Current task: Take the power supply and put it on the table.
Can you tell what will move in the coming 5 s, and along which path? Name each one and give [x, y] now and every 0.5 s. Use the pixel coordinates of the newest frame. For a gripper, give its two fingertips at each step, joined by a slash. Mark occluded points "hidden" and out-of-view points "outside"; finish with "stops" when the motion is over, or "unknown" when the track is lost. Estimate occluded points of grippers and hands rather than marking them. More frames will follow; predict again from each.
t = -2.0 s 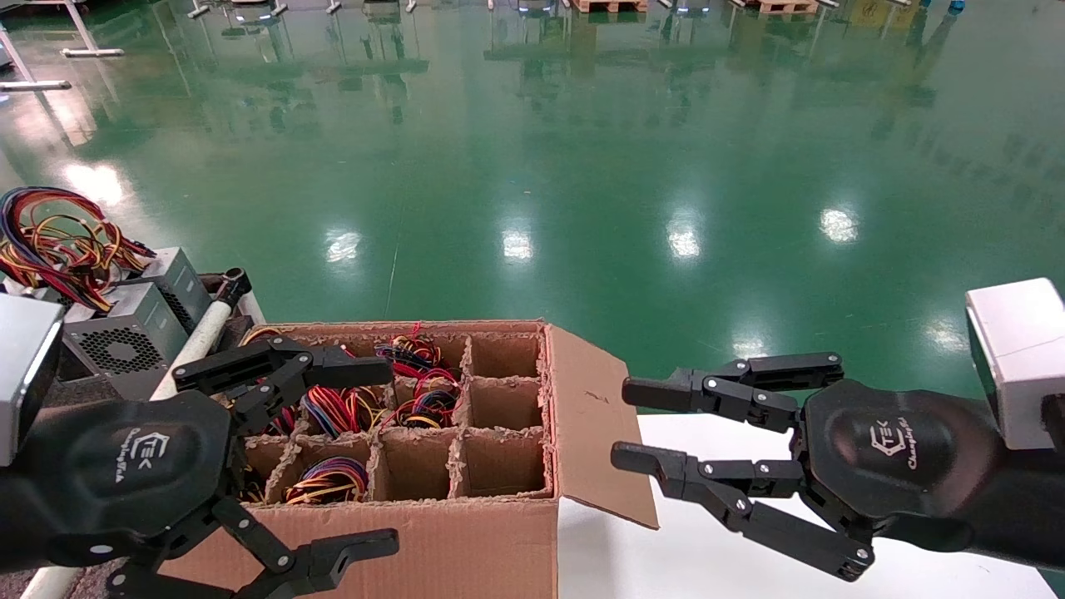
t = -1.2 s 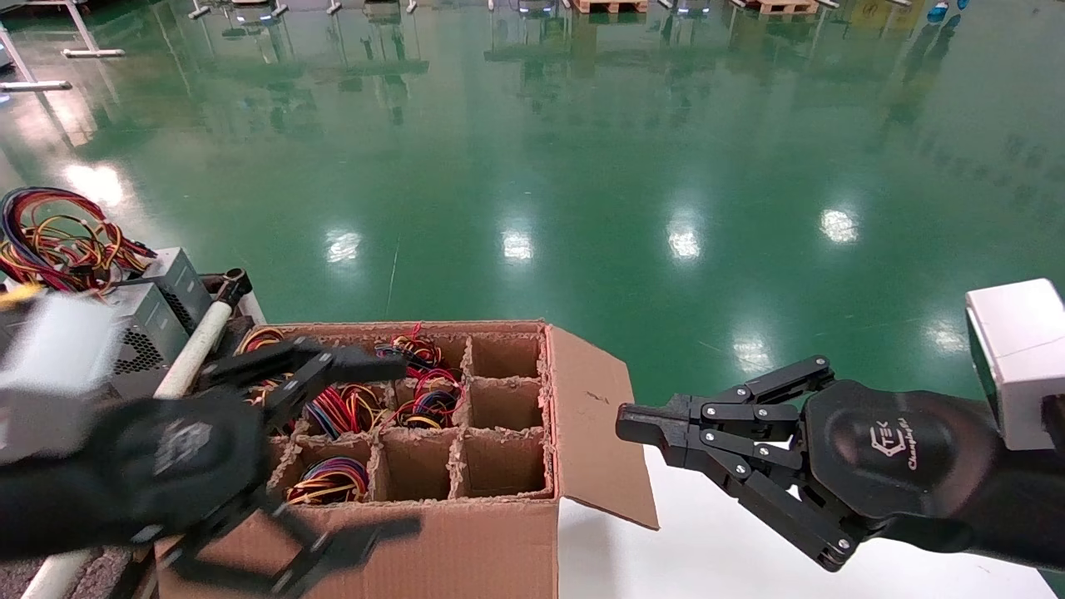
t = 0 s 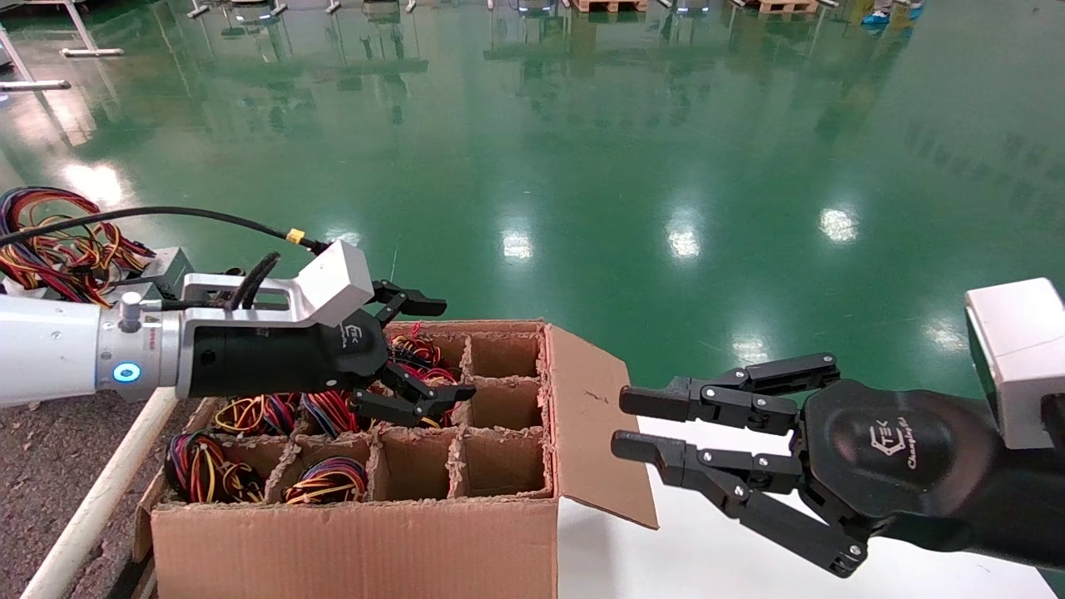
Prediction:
grey power supply with coloured cables: [428, 426] [428, 426] [428, 426] [428, 426] [428, 426] [428, 426] [428, 425] [428, 423] [419, 404] [404, 372] [362, 332]
left gripper: [446, 306]/[474, 391] [438, 317]/[468, 393] [433, 329]/[462, 397] [433, 343]/[455, 402] [432, 360]/[447, 402] [429, 361]/[438, 380] [416, 321]/[417, 331] [399, 251]/[400, 261] outside outside outside
right gripper: [621, 399]/[611, 443] [636, 374]/[620, 479] [647, 358]/[628, 503] [652, 354]/[632, 510] stops

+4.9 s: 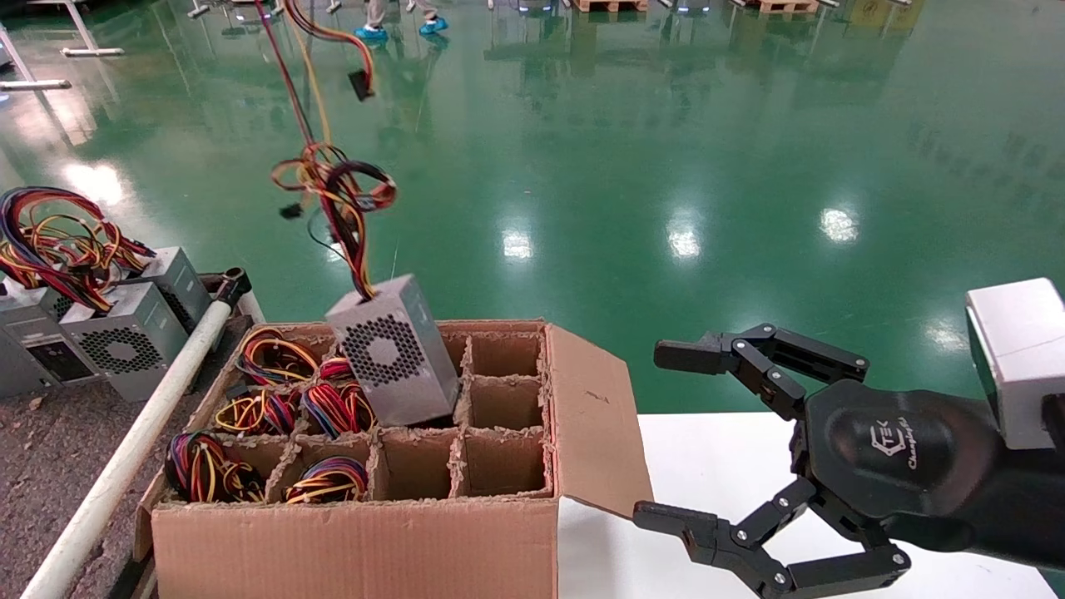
grey power supply with coloured cables: [393, 346] [239, 273] [112, 242] [59, 275] [56, 306] [68, 332] [79, 357] [73, 364] [40, 338] [29, 356] [51, 370]

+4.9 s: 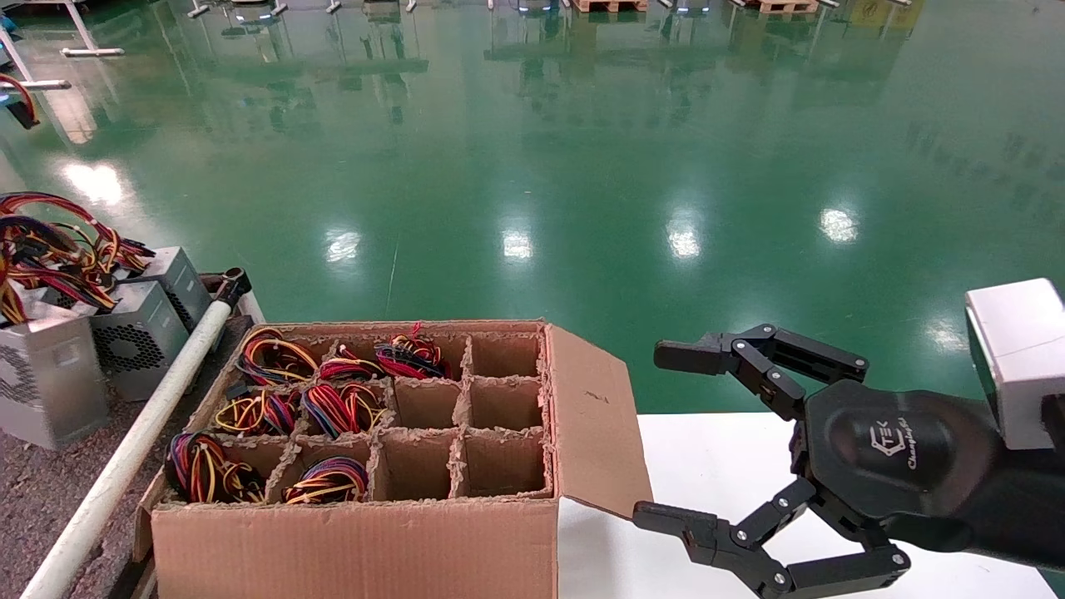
grey power supply with coloured cables: [40, 369] [96, 374] [96, 384] [91, 391] stops
left gripper: outside outside outside [10, 58]/[10, 68] [9, 69]/[9, 80] [7, 79]/[7, 91] outside outside outside outside [95, 12]/[100, 27]

